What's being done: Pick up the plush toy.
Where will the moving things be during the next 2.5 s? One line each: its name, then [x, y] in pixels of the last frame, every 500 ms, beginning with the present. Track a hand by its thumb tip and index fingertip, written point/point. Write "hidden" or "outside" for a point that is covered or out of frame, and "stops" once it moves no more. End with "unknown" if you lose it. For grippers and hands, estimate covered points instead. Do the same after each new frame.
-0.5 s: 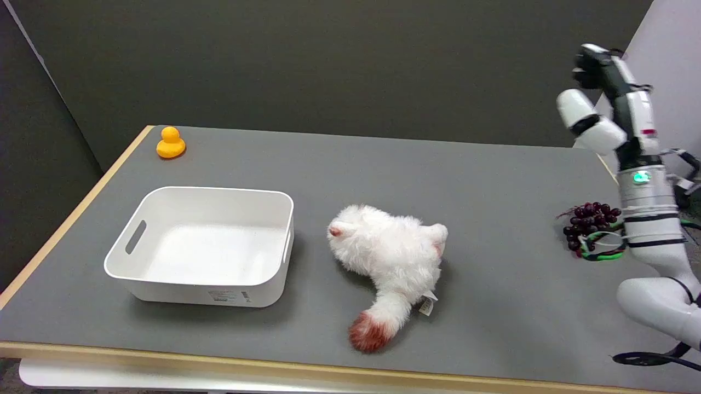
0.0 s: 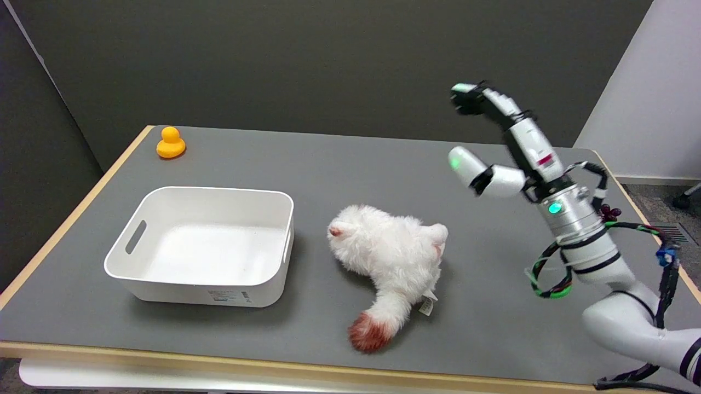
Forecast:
white five-fingered robot hand: [455, 153]/[453, 88] [408, 218]/[402, 148] [383, 246]/[377, 174] [372, 258]/[368, 194] [369, 267]/[381, 214] [373, 260]/[380, 205]

